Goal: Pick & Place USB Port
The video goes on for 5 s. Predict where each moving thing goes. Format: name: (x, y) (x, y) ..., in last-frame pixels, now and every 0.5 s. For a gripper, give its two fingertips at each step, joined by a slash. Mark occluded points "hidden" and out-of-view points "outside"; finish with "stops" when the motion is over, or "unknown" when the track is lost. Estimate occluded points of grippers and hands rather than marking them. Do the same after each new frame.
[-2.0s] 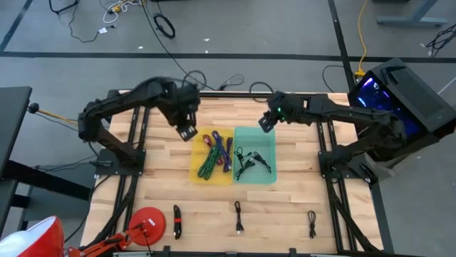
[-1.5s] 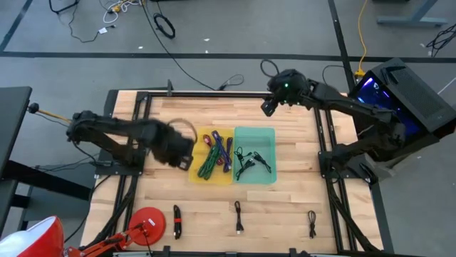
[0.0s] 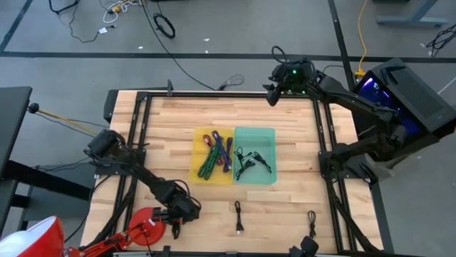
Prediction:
black cable bundle with red strap: (177, 222) (175, 223) (166, 203) (191, 143) (205, 99) (215, 106) (219, 107) (233, 115) (247, 123) (250, 140) (254, 157)
robot's left gripper: (173, 225)/(183, 224) (174, 225)/(178, 225) (165, 205)/(168, 206) (191, 142)/(193, 143) (209, 96)/(211, 98) (219, 106)/(221, 108) (219, 104)/(221, 106) (215, 100)/(220, 106) (192, 84)/(199, 89) stops
robot's right gripper: (263, 86)/(268, 79) (263, 87)/(269, 80) (263, 87)/(268, 81) (251, 97)/(253, 91) (235, 95)/(237, 89) (218, 99)/(220, 94) (216, 96)/(217, 96) (222, 91)/(222, 91) (244, 113)/(244, 113) (255, 134)/(255, 134) (255, 152)/(258, 150)

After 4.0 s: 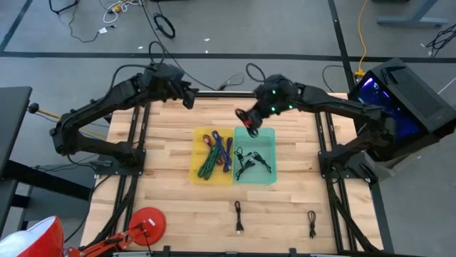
black cable bundle with red strap: (247, 123) (250, 140) (254, 157) stops
thin black coiled cable: (312, 224) (312, 224) (312, 224) (312, 224) (312, 224) (312, 224) (312, 224) (312, 224) (310, 224) (303, 223) (291, 214)
robot's right gripper: (244, 113)/(244, 113) (255, 134)/(255, 134) (255, 152)/(258, 150) (259, 165)/(266, 163) (287, 186)/(295, 184) (310, 209)/(319, 208) (311, 218)/(320, 216) (310, 219)/(318, 218) (311, 220)/(317, 219) (314, 224)/(314, 224) (293, 213)/(293, 213)

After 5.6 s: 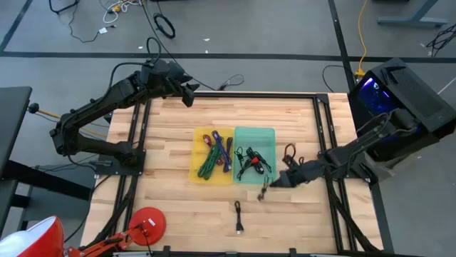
thin black coiled cable: (264, 188) (258, 146) (262, 136) (256, 145) (261, 150) stops
robot's right gripper: (270, 187)/(270, 187) (262, 148)/(262, 148) (267, 137)/(267, 137) (258, 145)/(258, 145) (258, 146)/(260, 145) (256, 164)/(259, 162) (260, 195)/(262, 194) (253, 207)/(255, 205) (251, 205)/(252, 203) (239, 206)/(241, 204) (236, 226)/(239, 224)

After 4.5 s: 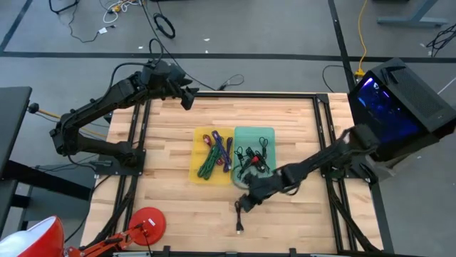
black USB cable with silver plug: (239, 217) (239, 217) (239, 217) (239, 217) (237, 218) (231, 218) (229, 197) (246, 170) (256, 159) stops
robot's left gripper: (193, 82)/(199, 89) (191, 85)/(197, 93) (191, 85)/(197, 93) (191, 86)/(197, 93) (191, 86)/(197, 93) (191, 85)/(197, 93) (191, 85)/(197, 93) (191, 85)/(197, 93) (191, 85)/(197, 93) (192, 86)/(198, 94) (206, 103)/(210, 111)
robot's right gripper: (239, 206)/(241, 204) (236, 226)/(239, 224) (236, 221)/(241, 219) (235, 212)/(240, 210) (237, 214)/(238, 214) (230, 218)/(230, 218) (227, 192)/(227, 192) (252, 160)/(252, 160) (256, 152)/(261, 151) (253, 137)/(262, 133) (246, 110)/(252, 101)

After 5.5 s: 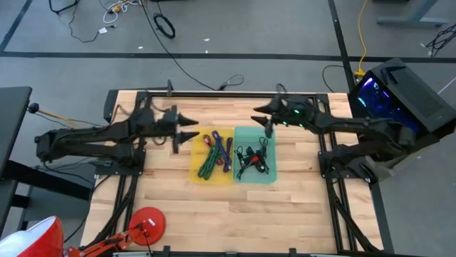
robot's left gripper: (200, 121)/(201, 131) (184, 137)/(182, 147) (186, 144)/(186, 153) (187, 146)/(186, 156) (181, 139)/(181, 150) (181, 140)/(181, 149) (181, 140)/(181, 149) (181, 140)/(181, 149) (181, 140)/(181, 149) (180, 138)/(179, 148) (166, 120)/(166, 129)
robot's right gripper: (250, 116)/(253, 109) (274, 127)/(274, 120) (277, 140)/(277, 133) (278, 141)/(278, 134) (278, 150)/(277, 143) (278, 151)/(277, 144) (284, 148)/(282, 141) (301, 144)/(297, 136) (308, 144)/(305, 135) (305, 142)/(302, 133) (285, 151)/(284, 142)

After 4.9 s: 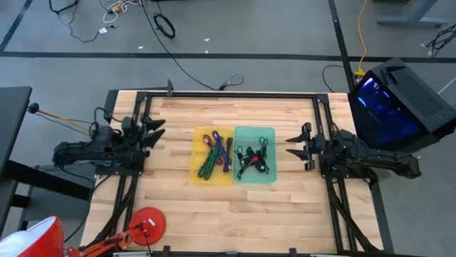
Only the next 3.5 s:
robot's left gripper: (167, 122)/(167, 131) (166, 120)/(166, 129) (166, 120)/(166, 129) (176, 138)/(174, 148) (180, 148)/(178, 158) stops
robot's right gripper: (287, 150)/(286, 142) (280, 157)/(280, 148) (281, 160)/(280, 152) stops

